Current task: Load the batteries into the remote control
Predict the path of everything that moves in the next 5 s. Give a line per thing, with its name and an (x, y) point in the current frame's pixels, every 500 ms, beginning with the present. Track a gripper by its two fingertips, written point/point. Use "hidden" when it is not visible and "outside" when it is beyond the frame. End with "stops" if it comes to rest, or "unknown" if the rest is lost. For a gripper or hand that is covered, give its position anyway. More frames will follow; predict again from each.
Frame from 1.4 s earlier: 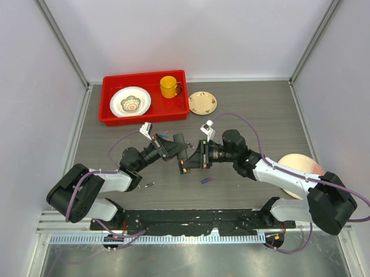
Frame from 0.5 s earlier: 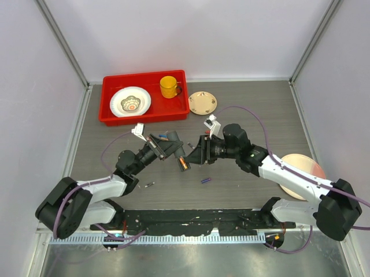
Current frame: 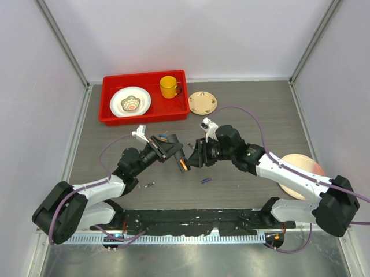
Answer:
robot's right gripper: (187, 163)/(192, 161) (183, 161)/(191, 157) (179, 168)/(187, 162) (179, 167)/(187, 162) (178, 168)/(186, 162) (178, 168)/(185, 163) (179, 167)/(184, 164) (178, 167)/(184, 163) (179, 166)/(183, 163) (178, 167)/(184, 163) (180, 165)/(183, 162)

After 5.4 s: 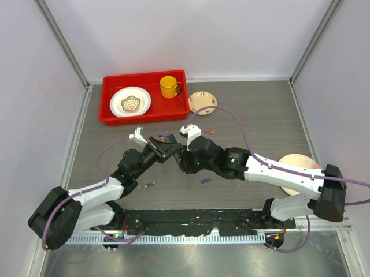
black remote control: (177, 154) (177, 154) (177, 152) (176, 152) (175, 154) (175, 154) (175, 155) (169, 154) (167, 160) (168, 162) (169, 163)
orange battery: hidden (183, 166) (183, 164) (180, 164) (177, 166) (176, 166) (185, 172) (199, 179) (204, 182) (207, 183) (209, 184)
blue-purple battery: (206, 181) (206, 181) (206, 181) (206, 181) (206, 181) (206, 181) (206, 181) (206, 181) (209, 184) (210, 186) (211, 187)
robot's left gripper: (179, 145)/(180, 144) (180, 145)/(180, 144) (178, 144)/(179, 143) (175, 150)/(177, 149) (177, 149)/(179, 149) (173, 152)/(176, 152) (174, 151)/(177, 151) (170, 147)/(173, 146) (167, 152)/(170, 152) (171, 155)/(173, 154) (172, 156)/(174, 155)
robot's right gripper: (181, 164)/(185, 162) (182, 163)/(187, 160) (192, 157)/(199, 154) (205, 163)/(211, 161) (205, 164)/(212, 162) (206, 165)/(213, 163) (206, 165)/(213, 163) (201, 168)/(210, 166) (197, 173)/(207, 172) (199, 176)/(209, 175) (206, 178)/(215, 178)

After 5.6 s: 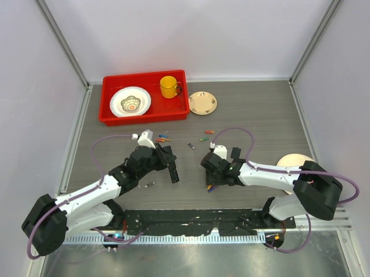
black remote control: (171, 164) (171, 165) (171, 166) (172, 166) (176, 163) (186, 153) (191, 153) (192, 151) (192, 150) (192, 149) (190, 147)
orange battery: (210, 185) (208, 186) (204, 185) (205, 186) (204, 179) (197, 163) stops
robot's left gripper: (173, 157)/(175, 157) (173, 159)/(175, 158) (173, 159)/(175, 158) (173, 159)/(175, 158) (177, 156)/(179, 156) (187, 145)/(188, 144) (193, 144)/(193, 143) (196, 143)/(196, 142) (197, 141)/(197, 140) stops
robot's right gripper: (207, 181)/(215, 181) (206, 183)/(211, 182) (202, 180)/(206, 180) (203, 180)/(206, 180) (203, 174)/(204, 174) (197, 154)/(197, 154) (195, 153)/(195, 153) stops

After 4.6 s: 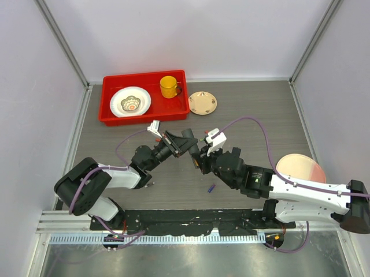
robot's right gripper: (194, 154)/(194, 154) (192, 153)/(192, 153) (191, 153)/(193, 152) (190, 153)/(194, 151) (189, 152)/(195, 149) (189, 147)/(197, 144) (200, 148)/(210, 146) (199, 150)/(207, 150) (193, 153)/(199, 152) (192, 155)/(197, 154) (192, 157)/(197, 156)

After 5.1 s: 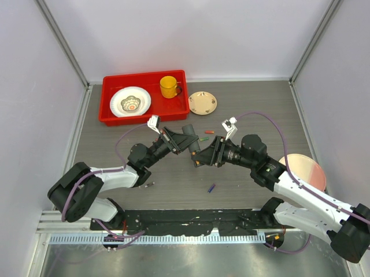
black remote control: (193, 145) (193, 145) (192, 145) (193, 146) (193, 148) (194, 149) (195, 150) (195, 153) (193, 153) (190, 152) (189, 153)
orange battery: (196, 158) (195, 158) (195, 158) (196, 159) (197, 161) (197, 162) (198, 163) (198, 166) (196, 166) hidden hidden
robot's left gripper: (197, 136)/(197, 136) (197, 136)/(197, 136) (197, 135)/(197, 134) (197, 136)/(197, 135) (200, 141)/(200, 140) (202, 144)/(202, 143) (203, 143)/(203, 142) (204, 146)/(204, 146) (200, 143)/(200, 142) (194, 142)/(196, 141) (192, 143)/(194, 142)
robot's right gripper: (193, 157)/(197, 157) (193, 157)/(195, 157) (192, 157)/(194, 157) (192, 159)/(194, 158) (194, 163)/(195, 162) (194, 164)/(195, 164) (194, 164)/(196, 163) (192, 162)/(195, 162) (195, 159)/(200, 158) (194, 158)/(204, 153) (186, 168)/(196, 161)

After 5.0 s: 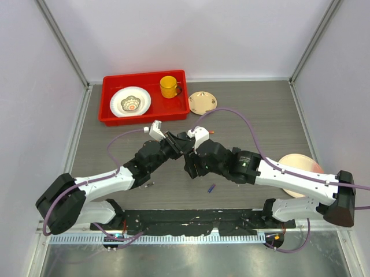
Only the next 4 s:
black remote control: (189, 153) (188, 153) (188, 152) (188, 153) (187, 153) (186, 154) (185, 154) (183, 155) (181, 156)
robot's left gripper: (192, 143)/(194, 142) (192, 142)/(194, 141) (192, 142)/(193, 141) (191, 143)/(193, 142) (191, 143)/(193, 142) (189, 143)/(191, 142) (188, 144)/(189, 143) (188, 145)/(189, 144) (183, 148)/(185, 147)
robot's right gripper: (185, 168)/(196, 161) (185, 166)/(195, 160) (185, 165)/(194, 160) (184, 166)/(193, 160) (186, 165)/(192, 161) (185, 164)/(190, 162) (185, 166)/(189, 163) (184, 167)/(191, 163) (192, 162)/(200, 159)

